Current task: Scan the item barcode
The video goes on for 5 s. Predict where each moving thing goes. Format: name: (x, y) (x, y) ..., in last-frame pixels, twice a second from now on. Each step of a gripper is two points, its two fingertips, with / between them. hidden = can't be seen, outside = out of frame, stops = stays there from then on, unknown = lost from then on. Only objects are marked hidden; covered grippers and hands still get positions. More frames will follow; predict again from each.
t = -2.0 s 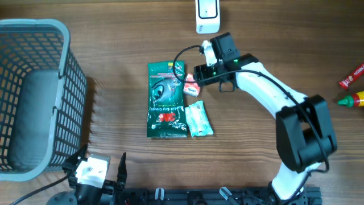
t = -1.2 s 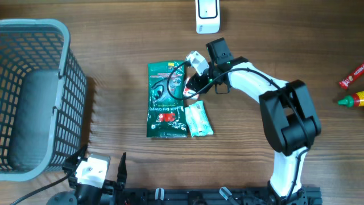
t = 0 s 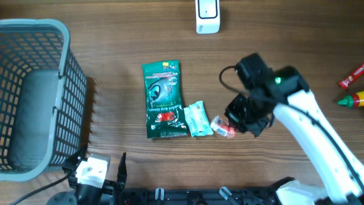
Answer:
small red and white packet: (223, 127) (220, 93) (217, 59) (214, 24) (213, 17) (211, 10) hidden hidden (362, 75) hidden (362, 75)
robot's right gripper: (232, 127)/(232, 128) (229, 118)/(229, 119) (228, 62)/(228, 63) (225, 23)/(226, 23) (214, 3)/(214, 3) outside outside outside outside (243, 65)/(266, 88) (207, 103)/(225, 122)

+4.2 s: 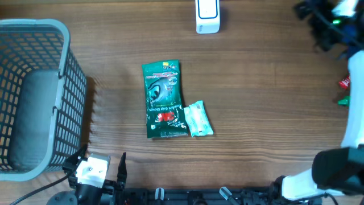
light teal wipes pack: (198, 119) (198, 119) (198, 119) (197, 116) (208, 114) (219, 116) (225, 121) stops
robot's right gripper: (290, 9)/(307, 31) (235, 86)/(264, 106) (199, 124)/(214, 142) (197, 127)/(198, 128) (219, 110)/(238, 114) (214, 117)/(216, 118) (208, 102)/(226, 105) (221, 100)/(222, 101) (231, 97)/(231, 97) (207, 107)/(207, 107) (228, 105)/(242, 111)

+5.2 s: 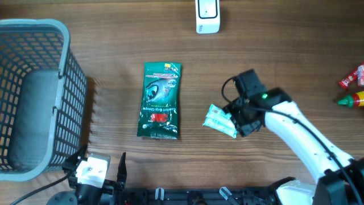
light teal wipes pack: (222, 121) (219, 114) (215, 121) (215, 121) (224, 80) (214, 30) hidden hidden (324, 29) (358, 59) (358, 60)
robot's right gripper: (227, 114)/(237, 128) (225, 121)/(225, 122) (215, 115)/(216, 116) (221, 131)/(222, 131) (232, 82)/(233, 81) (221, 35)/(222, 35) outside outside outside outside (183, 69)/(204, 73)

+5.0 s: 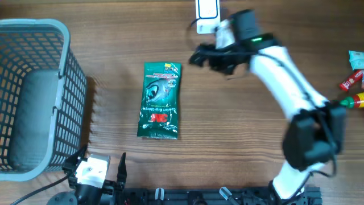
green 3M gloves package: (160, 100) (160, 100) (194, 109) (238, 124) (230, 126) (234, 117) (229, 116) (222, 102) (196, 93) (189, 61) (189, 22)
robot's right gripper: (190, 63)/(210, 68) (165, 95)/(182, 97) (220, 100)/(221, 100) (237, 118)/(238, 118) (229, 123)/(229, 123) (238, 108)/(238, 108) (233, 110)/(233, 110) (223, 103)/(223, 103) (209, 82)/(210, 83) (199, 65)/(199, 65) (199, 21)/(199, 21)

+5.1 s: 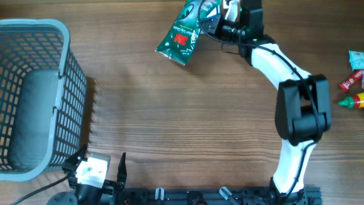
green 3M gloves package: (189, 21) (223, 23) (292, 43) (337, 56) (335, 53) stops
robot's left gripper: (88, 145)/(124, 154) (88, 145)/(124, 154) (88, 145)/(124, 154) (88, 145)/(124, 154) (88, 145)/(124, 154) (88, 145)/(124, 154) (88, 145)/(124, 154) (88, 145)/(124, 154) (88, 145)/(124, 154) (89, 145)/(125, 154) (112, 123)/(146, 145)
robot's right gripper: (200, 22)/(200, 22) (209, 26)/(209, 26) (343, 36)/(343, 36) (354, 44)/outside outside (317, 67)/(342, 78) (260, 101)/(290, 84) (248, 111)/(278, 98) (247, 112)/(275, 103) stops

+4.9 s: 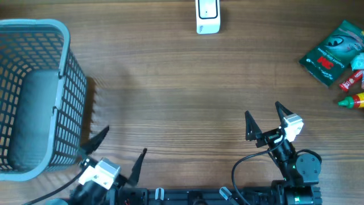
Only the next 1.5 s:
robot's left gripper: (110, 128)/(144, 149) (101, 104)/(133, 111) (97, 108)/(127, 108) (97, 109)/(127, 109)

